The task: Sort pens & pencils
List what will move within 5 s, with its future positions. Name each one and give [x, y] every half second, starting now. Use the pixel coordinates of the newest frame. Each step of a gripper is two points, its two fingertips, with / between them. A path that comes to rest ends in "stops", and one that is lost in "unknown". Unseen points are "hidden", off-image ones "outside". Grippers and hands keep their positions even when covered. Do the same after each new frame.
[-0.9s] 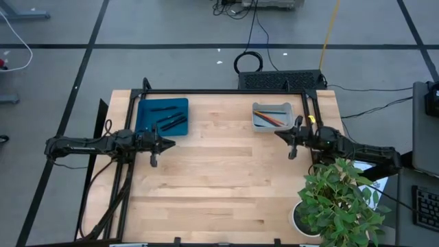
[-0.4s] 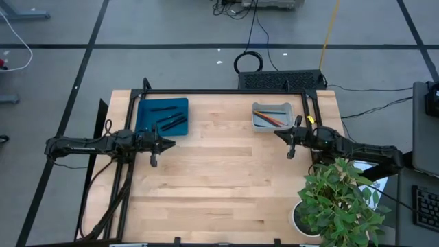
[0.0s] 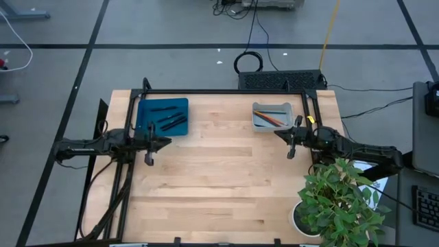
robot's left gripper: [172, 141]/[172, 142] [172, 142]/[172, 144] [173, 144]/[172, 146] [142, 106]/[143, 106] [143, 106]/[145, 107] [145, 106]/[147, 107] [145, 106]/[147, 107] [145, 106]/[147, 107] [145, 106]/[147, 107] [145, 106]/[147, 107] [169, 123]/[169, 124]

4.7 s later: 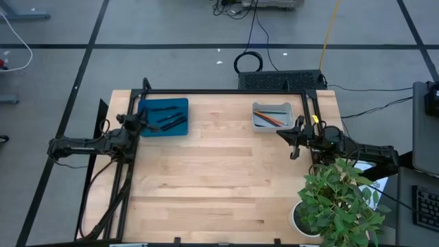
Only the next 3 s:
robot's left gripper: [146, 107]/[148, 107] [174, 145]/[173, 147] [175, 144]/[174, 146] [175, 141]/[175, 143] stops

